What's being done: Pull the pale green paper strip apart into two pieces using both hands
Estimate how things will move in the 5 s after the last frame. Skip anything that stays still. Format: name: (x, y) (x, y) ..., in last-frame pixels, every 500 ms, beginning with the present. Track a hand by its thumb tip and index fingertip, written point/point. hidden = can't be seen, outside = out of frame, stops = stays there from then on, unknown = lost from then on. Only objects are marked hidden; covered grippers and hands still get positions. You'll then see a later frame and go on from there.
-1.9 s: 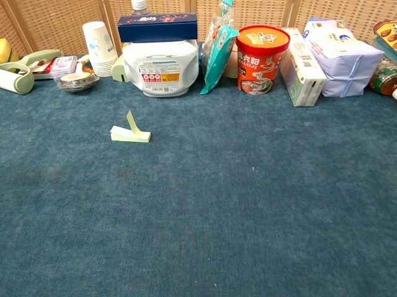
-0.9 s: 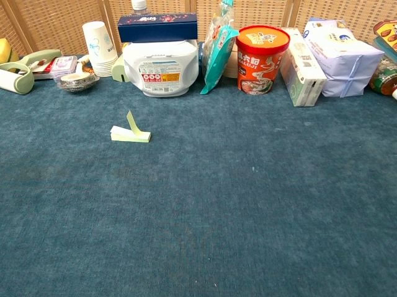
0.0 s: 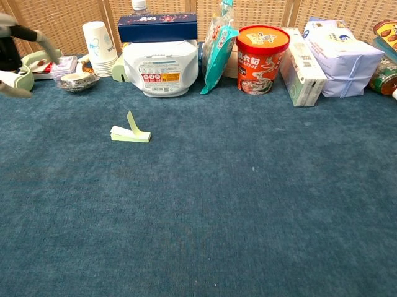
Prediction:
pale green sticky note pad: (131, 135) (131, 135) (131, 135) (131, 135) (131, 135) (131, 135) (131, 134) (131, 134) (131, 132) (105, 88) (98, 80)
pale green paper strip: (135, 126) (135, 126) (135, 126) (135, 126) (135, 126) (135, 126) (135, 126) (135, 126) (135, 125) (108, 80) (99, 70)
left robot hand: (30, 95)/(58, 62) (61, 110)/(84, 87) (84, 124)/(104, 104) (107, 135)/(123, 117) (117, 141)/(131, 124) (117, 145)/(130, 128) (119, 139)/(128, 128) (121, 139)/(129, 128) (121, 136)/(130, 125) (94, 91)/(104, 75) (84, 83)/(100, 68)

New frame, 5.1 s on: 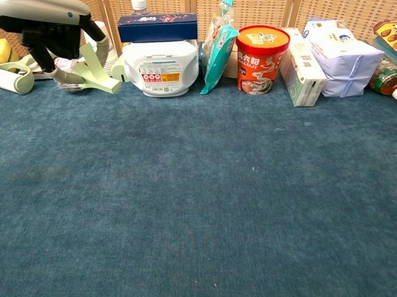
pale green sticky note pad: (96, 79) (120, 90) (136, 95) (145, 94) (152, 95) (157, 95) (166, 98) (174, 99) (179, 101) (182, 101) (184, 103)
pale green paper strip: (97, 67) (121, 78) (140, 88) (148, 87) (156, 88) (161, 87) (170, 91) (179, 93) (184, 94) (187, 93) (189, 96)
left robot hand: (82, 81)/(99, 66) (106, 90)/(123, 79) (123, 93)/(142, 83) (131, 92)/(151, 81) (138, 93)/(158, 82) (143, 92)/(163, 82) (152, 94)/(172, 84) (160, 96)/(181, 85) (165, 98)/(186, 87) (168, 98)/(190, 86) (170, 100)/(192, 88)
right robot hand: outside (379, 88)/(358, 44) (345, 82)/(324, 50) (329, 78)/(314, 51) (311, 86)/(299, 52) (298, 94)/(284, 77) (271, 96)/(254, 73) (249, 98)/(231, 74) (235, 101)/(218, 76) (225, 104)/(207, 78) (222, 103)/(204, 76)

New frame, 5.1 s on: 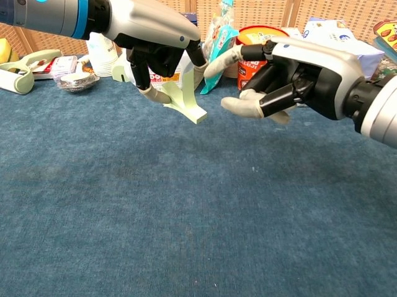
pale green sticky note pad: (184, 104) (190, 103) (190, 103) (192, 103) (193, 103) (193, 103) (194, 104) (194, 104) (194, 104) (192, 103) (185, 101)
pale green paper strip: (189, 97) (194, 97) (194, 97) (200, 95) (201, 93) (206, 95) (206, 95) (208, 94) (210, 93) (210, 91) (211, 87)
left robot hand: (170, 101)/(192, 89) (176, 100)/(197, 90) (177, 100)/(196, 90) (178, 100)/(194, 90) (179, 100)/(193, 91) (179, 101)/(194, 92) (180, 101)/(194, 93) (181, 102)/(194, 93) (181, 102)/(194, 93) (178, 102)/(192, 94) (172, 103)/(187, 94)
right robot hand: (222, 102)/(205, 75) (212, 105)/(195, 79) (210, 107)/(193, 82) (208, 106)/(194, 86) (209, 101)/(198, 86) (208, 98)/(205, 90) (207, 96)/(206, 88) (206, 90)/(208, 84) (209, 85)/(213, 82) (210, 84)/(214, 81) (215, 80)/(218, 78)

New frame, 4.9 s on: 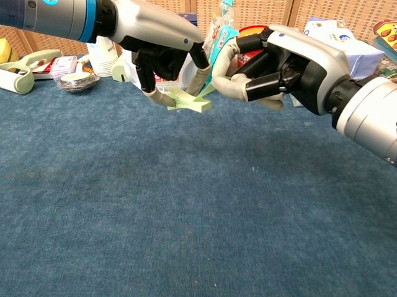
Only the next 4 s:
pale green sticky note pad: (188, 101) (170, 100) (146, 103) (143, 101) (148, 102) (141, 143) stops
pale green paper strip: (210, 88) (217, 84) (247, 98) (309, 150) (306, 170) stops
left robot hand: (174, 104)/(189, 95) (160, 102)/(174, 90) (137, 102)/(149, 93) (134, 100)/(145, 91) (138, 102)/(148, 92) (135, 113)/(169, 88) (91, 91)/(120, 54) outside outside
right robot hand: (213, 81)/(216, 79) (227, 78)/(231, 74) (259, 82)/(259, 77) (315, 103)/(299, 93) (354, 110)/(335, 66) (375, 96)/(359, 51) (391, 92)/(377, 47) outside outside

